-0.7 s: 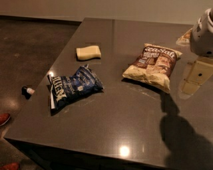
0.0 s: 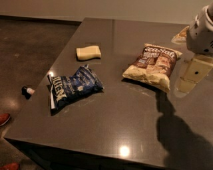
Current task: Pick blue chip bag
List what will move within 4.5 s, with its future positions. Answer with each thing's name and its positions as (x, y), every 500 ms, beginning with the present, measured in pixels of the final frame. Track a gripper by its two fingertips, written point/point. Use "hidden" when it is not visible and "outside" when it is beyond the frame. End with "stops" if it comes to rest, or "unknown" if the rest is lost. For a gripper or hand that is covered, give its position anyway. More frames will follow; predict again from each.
robot gripper: (179, 95)/(173, 41) (156, 96)/(151, 45) (132, 97)/(129, 48) (111, 98)/(110, 52) (99, 100)/(100, 54) (91, 100)/(93, 58) (85, 98)/(88, 62) (79, 97)/(83, 66) (78, 93)/(81, 74) (81, 88)/(83, 78)

